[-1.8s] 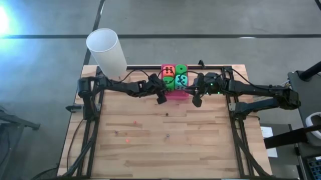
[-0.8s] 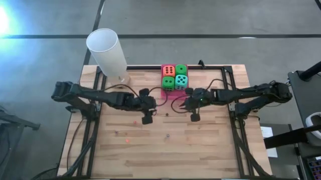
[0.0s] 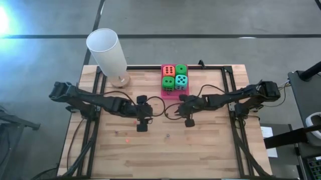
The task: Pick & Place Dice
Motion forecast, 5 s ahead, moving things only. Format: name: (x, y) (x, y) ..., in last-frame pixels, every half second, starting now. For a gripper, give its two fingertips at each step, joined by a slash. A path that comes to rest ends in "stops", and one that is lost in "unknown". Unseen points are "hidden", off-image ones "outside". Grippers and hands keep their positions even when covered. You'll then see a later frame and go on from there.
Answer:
robot's left gripper: (153, 111)/(153, 118) (153, 111)/(154, 118) (154, 111)/(154, 118) (154, 112)/(154, 118) (154, 111)/(154, 118) (154, 111)/(154, 119) (154, 111)/(155, 119) (155, 112)/(155, 118) (155, 112)/(155, 118) (153, 112)/(154, 118) (143, 114)/(145, 120)
robot's right gripper: (175, 115)/(175, 113) (169, 117)/(168, 113) (167, 117)/(166, 113) (167, 116)/(166, 113) (167, 115)/(167, 114) (170, 107)/(170, 106) (179, 94)/(179, 93) (182, 88)/(182, 87) (182, 88)/(183, 85) (182, 89)/(183, 85) (179, 100)/(179, 97)

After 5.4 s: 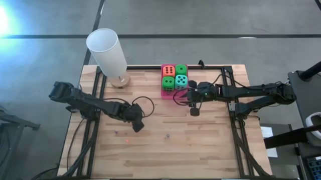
robot's left gripper: (136, 115)/(140, 121) (134, 118)/(138, 124) (133, 121)/(138, 127) (134, 121)/(138, 126) (136, 123)/(136, 124) (142, 121)/(143, 122) (158, 101)/(159, 103) (161, 93)/(162, 94) (165, 94)/(166, 96) (164, 91)/(166, 94) (162, 90)/(165, 95)

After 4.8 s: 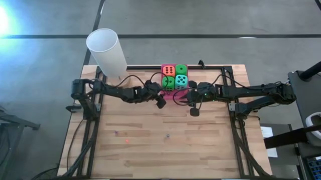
robot's left gripper: (162, 90)/(165, 94) (161, 90)/(164, 95) (157, 103)/(159, 111) (153, 110)/(153, 118) (152, 111)/(152, 117) (152, 111)/(152, 117) (152, 110)/(152, 118) (152, 110)/(152, 118) (151, 114)/(152, 121) stops
robot's right gripper: (180, 101)/(180, 99) (180, 101)/(180, 99) (180, 109)/(179, 108) (177, 123)/(177, 123) (175, 129)/(175, 128) (173, 132)/(172, 130) (170, 138)/(168, 133) (170, 141)/(168, 136) (169, 140)/(168, 137) (168, 139)/(168, 138) (170, 124)/(170, 122)

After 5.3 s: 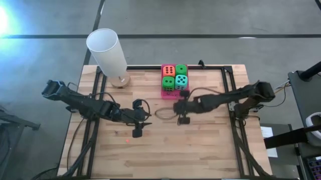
robot's left gripper: (152, 116)/(152, 123) (152, 115)/(152, 124) (152, 116)/(152, 123) (152, 116)/(152, 123) (152, 116)/(152, 123) (152, 116)/(152, 123) (150, 116)/(151, 124) (140, 123)/(142, 130) (133, 136)/(137, 144) (126, 137)/(131, 144) (126, 138)/(131, 145)
robot's right gripper: (175, 108)/(175, 107) (182, 92)/(182, 91) (183, 89)/(184, 87) (183, 87)/(186, 83) (183, 87)/(185, 84) (181, 88)/(184, 85) (182, 87)/(184, 83) (181, 99)/(182, 95) (180, 107)/(180, 103) stops

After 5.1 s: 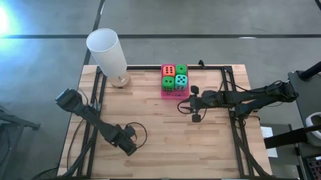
robot's left gripper: (126, 138)/(130, 144) (127, 140)/(129, 142) (127, 140)/(129, 142) (127, 139)/(130, 142) (128, 140)/(129, 141) (144, 122)/(144, 123) (160, 97)/(161, 98) (164, 89)/(165, 91) (163, 86)/(165, 88) stops

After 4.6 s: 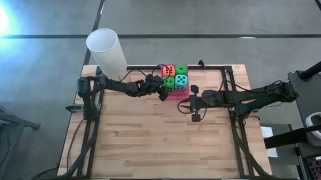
robot's left gripper: (163, 84)/(166, 87) (161, 83)/(164, 86) (148, 101)/(150, 105) (136, 127)/(136, 132) (120, 132)/(121, 136) (115, 130)/(115, 134) (116, 130)/(117, 134) (117, 131)/(117, 135) (117, 131)/(117, 134) (120, 133)/(120, 134) (141, 123)/(142, 125)

